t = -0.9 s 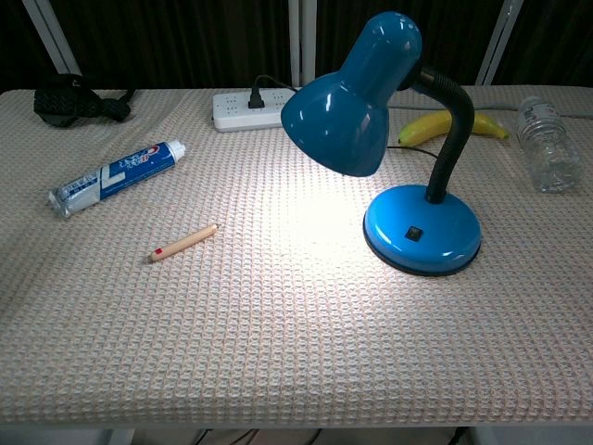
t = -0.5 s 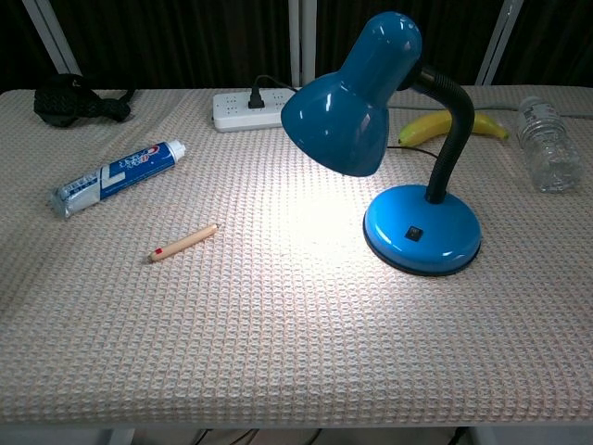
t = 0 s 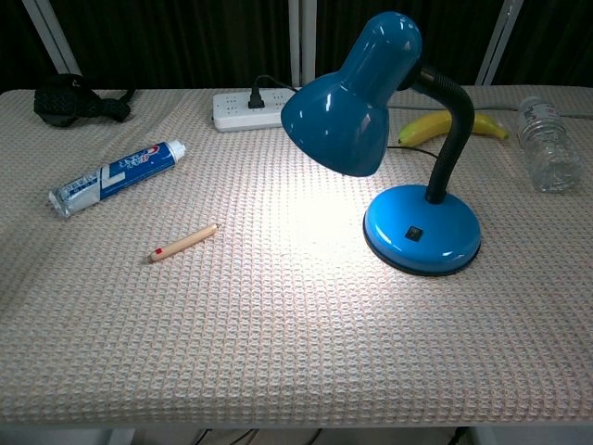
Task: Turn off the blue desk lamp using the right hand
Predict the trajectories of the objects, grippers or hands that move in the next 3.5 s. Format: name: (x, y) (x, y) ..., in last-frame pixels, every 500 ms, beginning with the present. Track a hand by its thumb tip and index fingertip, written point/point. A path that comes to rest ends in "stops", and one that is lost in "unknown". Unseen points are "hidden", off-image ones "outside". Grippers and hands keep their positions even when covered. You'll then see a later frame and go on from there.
right robot hand: outside (591, 241)/(564, 173) (521, 272)/(468, 207) (482, 283)/(420, 227) (473, 281)/(412, 233) (471, 284)/(412, 232) (483, 261)/(425, 205) outside

